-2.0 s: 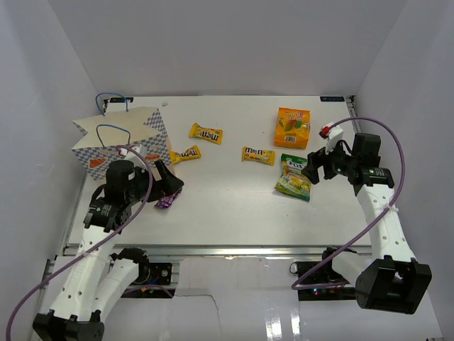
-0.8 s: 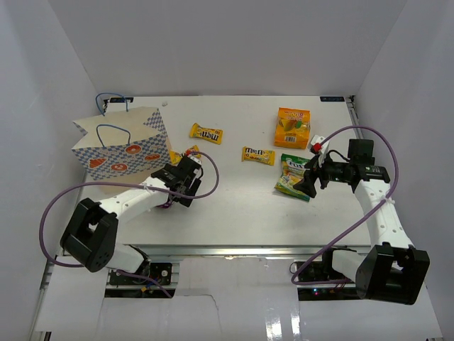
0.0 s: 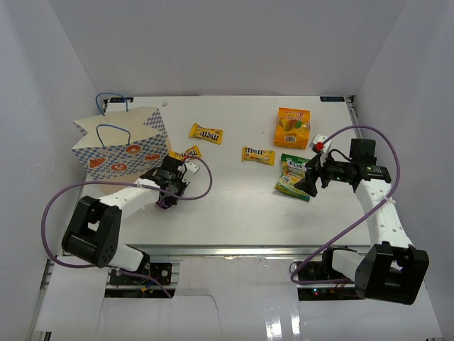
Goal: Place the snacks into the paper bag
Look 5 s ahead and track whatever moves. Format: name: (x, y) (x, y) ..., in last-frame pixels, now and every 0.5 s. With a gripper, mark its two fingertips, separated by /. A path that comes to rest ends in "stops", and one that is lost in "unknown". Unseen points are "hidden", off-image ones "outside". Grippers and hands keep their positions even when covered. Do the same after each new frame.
purple candy packet: (169, 196) (187, 156) (172, 116) hidden hidden hidden hidden hidden hidden hidden hidden
robot's left gripper: (172, 196)/(176, 199) (195, 175)/(198, 177) (166, 93)/(171, 94) (142, 110)/(146, 111) (127, 114)/(148, 119) (150, 106)/(175, 111) (207, 139)/(227, 140) (206, 150)/(228, 151) (198, 161)/(218, 154) (203, 167)/(219, 155) (211, 169)/(222, 153)
robot's right gripper: (294, 184)/(305, 165) (294, 184)/(305, 165) (294, 184)/(304, 165) (293, 183)/(304, 164) (291, 182)/(302, 164) (271, 177)/(280, 159) (253, 155)/(260, 139) (258, 152)/(266, 136) (252, 156)/(256, 139) (257, 164)/(260, 148) (256, 165)/(257, 162)

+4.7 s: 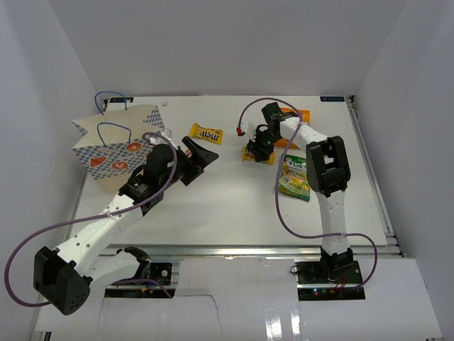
yellow M&M's packet: (258, 156) (253, 163) (243, 163) (239, 165) (225, 150) (183, 123) (140, 109) (139, 124) hidden hidden hidden
robot's left gripper: (203, 169)/(217, 155) (218, 169)/(228, 153) (226, 165)/(236, 149) (230, 161)/(235, 154) (227, 159)/(230, 155) (172, 99)/(176, 96) (132, 100)/(138, 98) (123, 115)/(144, 108) (140, 98)/(167, 98) (134, 126)/(159, 126) (127, 137)/(151, 133)
robot's right gripper: (257, 161)/(259, 153) (251, 161)/(252, 158) (240, 165)/(241, 162) (235, 166)/(235, 164) (233, 169)/(235, 157) (259, 153)/(263, 138) (265, 161)/(269, 147) (263, 165)/(267, 151) (238, 176)/(231, 154) (195, 164)/(194, 146) (186, 159)/(187, 145)

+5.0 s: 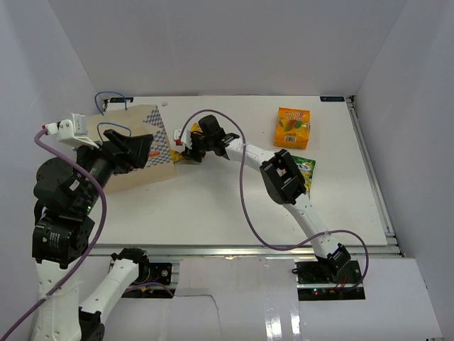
yellow M&M's packet: (185, 154) (195, 158) (226, 170) (226, 172) (221, 171) (219, 170) (200, 139) (150, 119) hidden hidden hidden
robot's left gripper: (127, 137)/(151, 133) (138, 150)/(157, 141) (177, 165)/(189, 152) (207, 175)/(217, 158) (211, 175)/(218, 162) (212, 169)/(214, 165) (193, 137)/(196, 135) (130, 100)/(135, 98) (126, 115)/(136, 112) (136, 112)/(163, 108) (179, 144)/(196, 139)
robot's right gripper: (186, 158)/(186, 146) (195, 161)/(195, 157) (231, 176)/(231, 173) (229, 176)/(229, 173) (224, 175)/(225, 172) (220, 177)/(222, 171) (237, 171)/(240, 150) (265, 163)/(274, 143) (271, 159)/(281, 141) (275, 160)/(287, 143) (298, 184)/(319, 182)

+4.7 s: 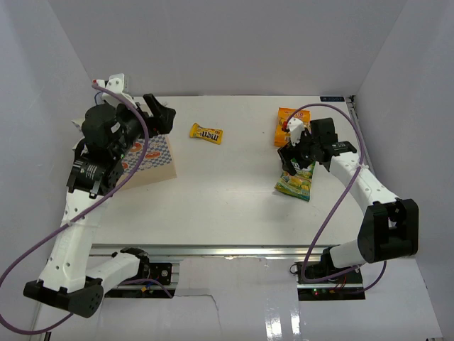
green Fox's candy bag: (295, 177) (295, 177) (294, 175) (293, 174) (283, 180) (267, 185) (251, 185) (193, 130) (148, 107) (127, 115) hidden
robot's left gripper: (149, 113)/(174, 110) (187, 154)/(202, 149) (195, 159)/(209, 154) (220, 168)/(234, 164) (235, 182)/(249, 177) (249, 185)/(264, 183) (250, 184)/(253, 184) (208, 127)/(213, 126) (117, 103)/(121, 99) (104, 110)/(108, 105) (101, 123)/(115, 102)
robot's right gripper: (283, 168)/(299, 155) (301, 181)/(322, 184) (294, 180)/(312, 185) (300, 179)/(302, 179) (292, 183)/(292, 183) (270, 187)/(270, 187) (262, 190)/(265, 185) (268, 171)/(277, 155) (267, 170)/(279, 157) (268, 170)/(280, 158) (268, 166)/(279, 151)

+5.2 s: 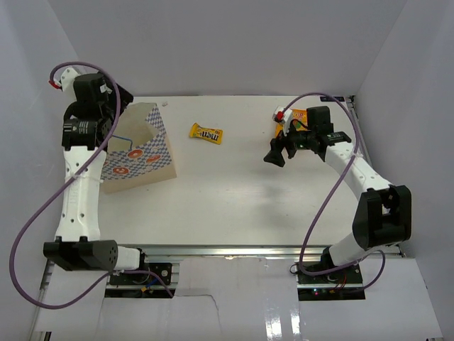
yellow M&M's packet: (206, 134) (206, 134) (206, 134) (206, 134) (205, 135) (216, 122) (168, 103) (131, 124) hidden hidden hidden
robot's left gripper: (107, 114)/(124, 94) (194, 110)/(214, 97) (209, 135)/(225, 120) (199, 140)/(211, 125) (201, 140)/(208, 132) (212, 133)/(215, 131) (177, 88)/(181, 85) (119, 122)/(122, 118) (114, 132)/(125, 116) (114, 123)/(130, 102) (139, 117)/(159, 113)
robot's right gripper: (264, 159)/(273, 143) (265, 157)/(277, 142) (279, 158)/(297, 149) (281, 158)/(299, 151) (281, 159)/(299, 152) (281, 159)/(299, 151) (281, 159)/(299, 151) (280, 159)/(298, 151) (281, 156)/(299, 149) (292, 122)/(313, 126) (297, 128)/(314, 135)

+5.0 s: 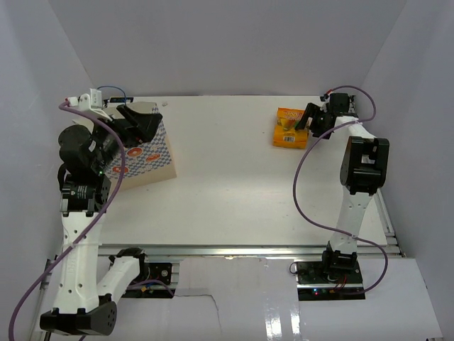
orange snack pouch: (291, 128) (287, 128) (284, 149) (279, 164) (271, 167) (268, 168) (266, 172) (262, 178) (257, 182) (251, 183) (239, 185)
robot's left gripper: (140, 118)/(160, 114) (155, 122)/(170, 119) (212, 143)/(226, 137) (237, 160)/(252, 154) (251, 163)/(265, 159) (253, 163)/(260, 161) (254, 165)/(258, 164) (254, 173)/(256, 173) (252, 177)/(253, 177) (248, 176)/(250, 176) (237, 178)/(238, 179)
robot's right gripper: (296, 128)/(313, 135) (294, 128)/(297, 130) (291, 146)/(292, 146) (287, 162)/(287, 161) (276, 165)/(277, 164) (272, 166)/(272, 165) (269, 171)/(270, 169) (265, 177)/(268, 174) (262, 178)/(265, 176) (262, 176)/(265, 170) (269, 162)/(270, 148)

